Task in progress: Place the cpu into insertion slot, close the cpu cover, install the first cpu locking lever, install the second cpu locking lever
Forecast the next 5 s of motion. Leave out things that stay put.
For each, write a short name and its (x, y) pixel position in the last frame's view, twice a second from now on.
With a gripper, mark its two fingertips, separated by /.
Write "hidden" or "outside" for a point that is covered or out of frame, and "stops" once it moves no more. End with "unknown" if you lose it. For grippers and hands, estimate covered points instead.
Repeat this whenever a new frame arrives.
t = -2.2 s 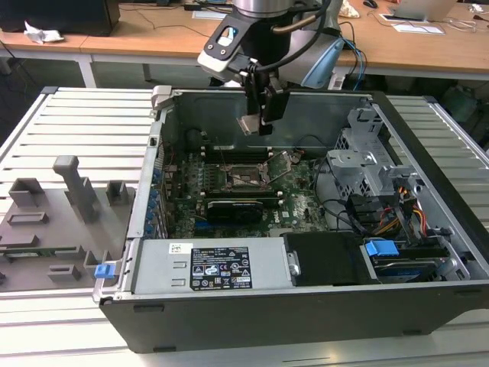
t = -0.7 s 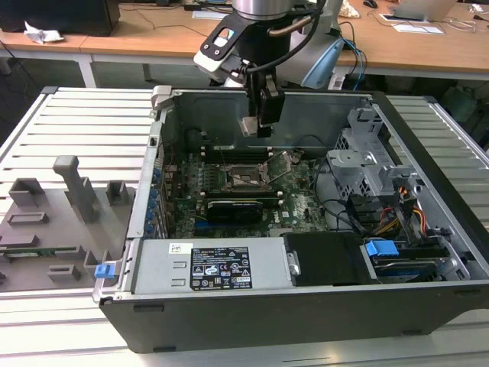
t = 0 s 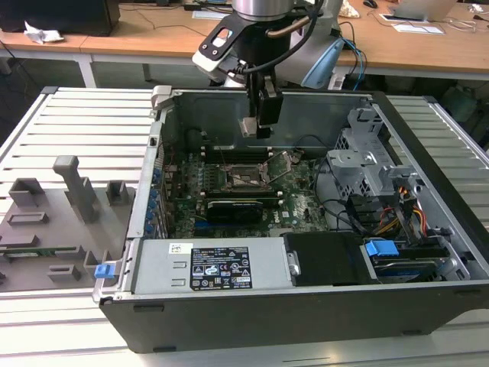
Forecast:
silver CPU chip: (255, 128) (255, 128) (255, 130) (255, 131) (256, 132) (256, 133) (255, 134) (255, 135) stops
gripper: (262, 138)/(256, 122) (262, 140)/(257, 123) (261, 141)/(257, 125) (260, 143)/(258, 126) (260, 144)/(258, 128) (260, 146)/(258, 129) (260, 147)/(257, 130) stops

